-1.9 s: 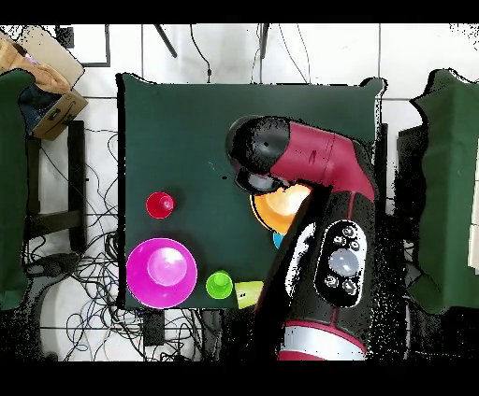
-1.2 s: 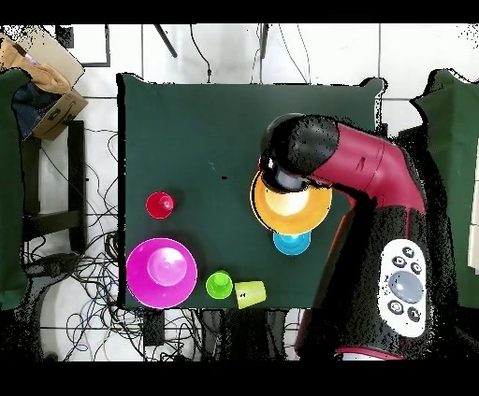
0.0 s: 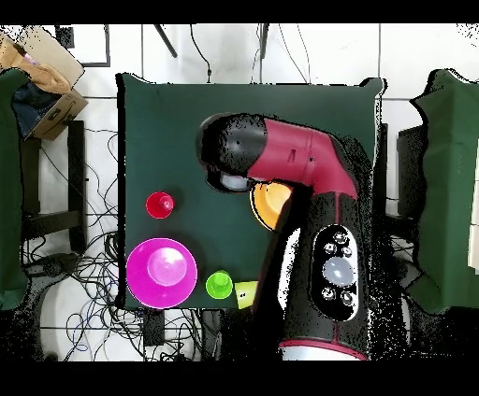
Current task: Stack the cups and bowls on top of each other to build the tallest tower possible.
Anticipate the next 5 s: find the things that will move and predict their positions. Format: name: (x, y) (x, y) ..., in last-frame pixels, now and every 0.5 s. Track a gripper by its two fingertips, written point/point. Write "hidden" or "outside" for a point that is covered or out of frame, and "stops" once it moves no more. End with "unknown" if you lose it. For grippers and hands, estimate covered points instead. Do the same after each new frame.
gripper: (233, 168)/(250, 172) (209, 171)/(226, 173) (193, 171)/(210, 173) (191, 171)/(208, 172) (189, 166)/(206, 168) (177, 163)/(194, 165) (178, 164)/(195, 166) (184, 157)/(200, 159) (186, 163)/(201, 165) (185, 169)/(200, 170) (183, 172)/(198, 173)

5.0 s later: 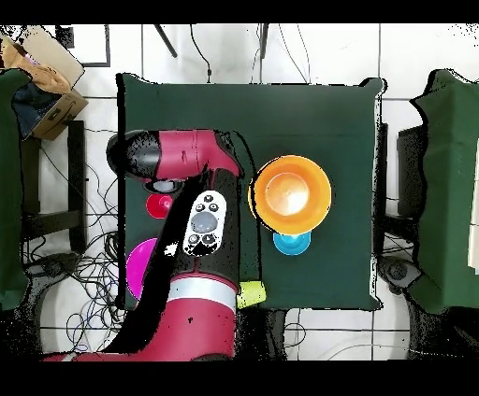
gripper: (183, 171)/(198, 173) (185, 172)/(200, 173) (180, 167)/(196, 168) (168, 162)/(183, 164) (163, 162)/(179, 165) (178, 165)/(194, 169) (189, 166)/(204, 170) (185, 165)/(200, 170) (172, 170)/(186, 174) (169, 170)/(183, 174) (168, 176)/(183, 180)

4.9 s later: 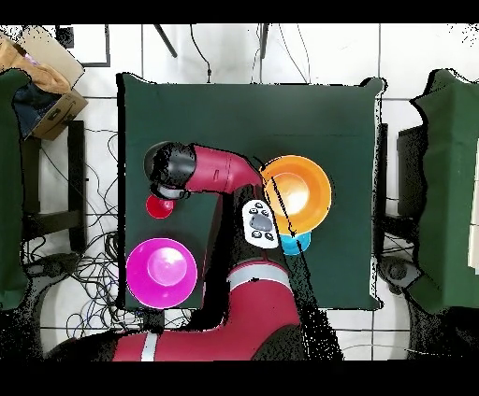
gripper: (168, 175)/(183, 179) (165, 190)/(180, 194) (165, 188)/(180, 192) (169, 181)/(184, 185) (176, 185)/(190, 188) (183, 198)/(196, 200) (184, 196)/(198, 198) (178, 176)/(194, 178) (166, 192)/(182, 194) (157, 205)/(172, 207) (161, 200)/(176, 202)

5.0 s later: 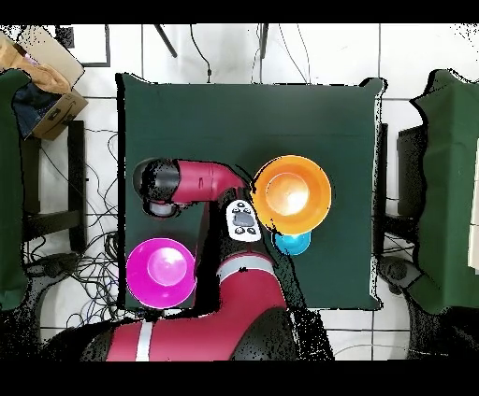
red cup: hidden hidden hidden hidden hidden hidden hidden hidden (179, 190) (193, 173) (212, 164)
gripper: (161, 200)/(175, 202) (166, 208)/(180, 209) (168, 215)/(181, 216) (168, 213)/(182, 214) (172, 209)/(185, 211) (173, 208)/(182, 210) (173, 206)/(173, 206) (176, 203)/(176, 203) (194, 196)/(194, 196) (207, 178)/(207, 178) (233, 173)/(233, 173)

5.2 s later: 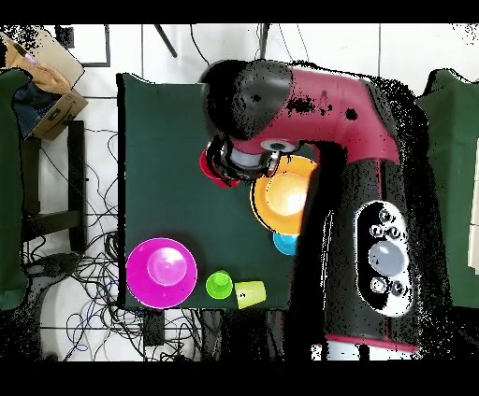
red cup: (223, 164) (308, 183) (322, 202) (302, 214) (295, 219) (304, 214) (306, 221) (297, 223) (288, 220) (281, 215) (281, 214)
gripper: (259, 172)/(259, 172) (325, 189)/(325, 189) (338, 204)/(338, 204) (319, 213)/(319, 213) (311, 218)/(311, 218) (317, 211)/(317, 211) (318, 214)/(318, 214) (308, 216)/(308, 216) (298, 211)/(298, 211) (291, 209)/(291, 209) (290, 209)/(290, 209)

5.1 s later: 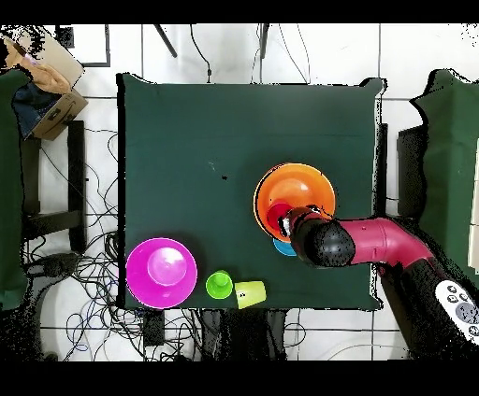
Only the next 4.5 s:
gripper: (290, 209)/(290, 209) (289, 208)/(289, 208) (275, 209)/(289, 203) (276, 214)/(290, 208) (294, 206)/(311, 201) (305, 178)/(325, 173) (273, 175)/(293, 168) (220, 183)/(237, 173) (216, 191)/(233, 183) (224, 196)/(240, 190)

